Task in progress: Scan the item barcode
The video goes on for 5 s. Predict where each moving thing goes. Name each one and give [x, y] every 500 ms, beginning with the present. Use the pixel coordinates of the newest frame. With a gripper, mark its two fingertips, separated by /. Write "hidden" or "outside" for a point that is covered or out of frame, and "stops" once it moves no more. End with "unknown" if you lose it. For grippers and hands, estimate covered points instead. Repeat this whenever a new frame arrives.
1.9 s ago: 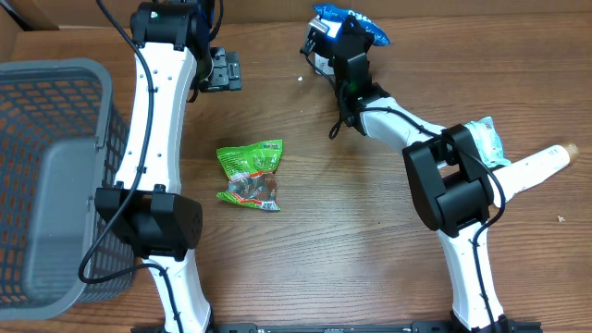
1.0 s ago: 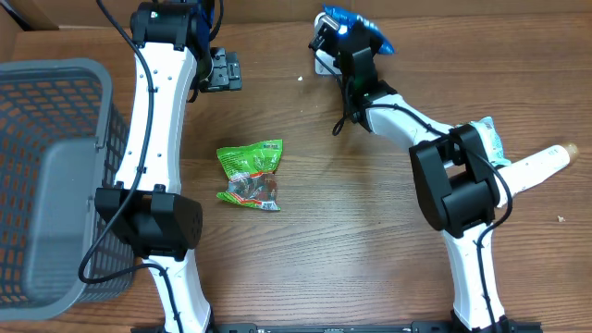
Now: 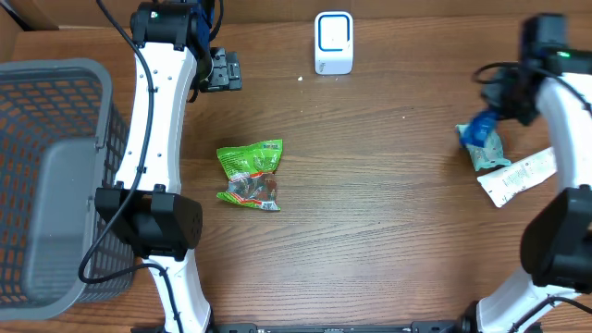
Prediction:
blue snack packet: [486, 123] [514, 153] stops
green candy bag: [250, 174] [250, 174] [250, 174] [250, 174] [249, 174] [279, 173] [323, 154] [360, 83] [374, 54] [380, 29] [387, 4]
left gripper: [166, 78]/[231, 78] [166, 78]/[231, 78] [166, 76]/[231, 76] [158, 68]/[228, 67] [142, 59]/[219, 56] stops
right gripper: [488, 113]/[496, 117] [525, 137]/[534, 144] [410, 98]/[440, 118] [303, 145]/[317, 131] [259, 169]/[265, 157] [293, 172]/[297, 164] [344, 157]/[348, 153] [373, 97]/[372, 93] [387, 70]/[385, 65] [384, 46]/[386, 41] [381, 22]/[387, 18]

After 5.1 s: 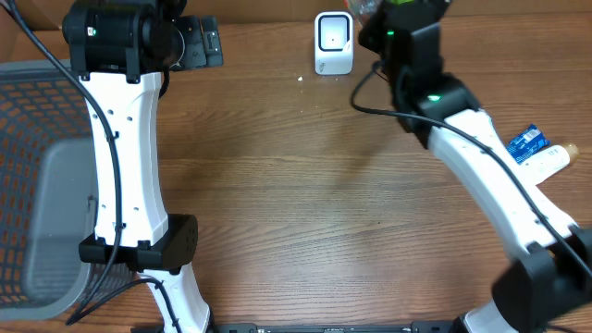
green candy bag: [383, 0] hidden [347, 2] [327, 5] [307, 8] [303, 14] [322, 55] [400, 118] [508, 180] [551, 205] [551, 205]
right gripper: [372, 15]/[379, 10] [364, 2]/[372, 0] [348, 9]/[354, 7] [333, 16]/[340, 13] [318, 22]/[326, 19] [315, 25]/[322, 21] [330, 65]/[335, 59] [396, 107]/[394, 87] [488, 134]/[477, 93] [491, 171]/[466, 131] [477, 206]/[470, 162]

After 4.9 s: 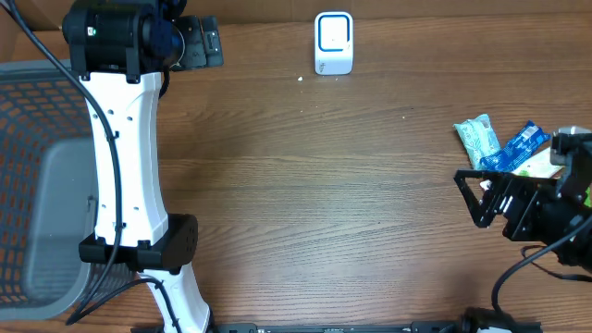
left gripper: [139, 57]/[216, 54] [139, 57]/[216, 54] [139, 57]/[216, 54] [139, 57]/[216, 54] [139, 57]/[216, 54] [139, 57]/[216, 54] [122, 166]/[205, 165] [104, 153]/[180, 141] [131, 177]/[198, 168] [153, 196]/[213, 191] [153, 196]/[214, 191]
right gripper: [482, 225]/[456, 174] [457, 130]/[525, 116] [425, 185]/[482, 170] [426, 192]/[479, 180] stops

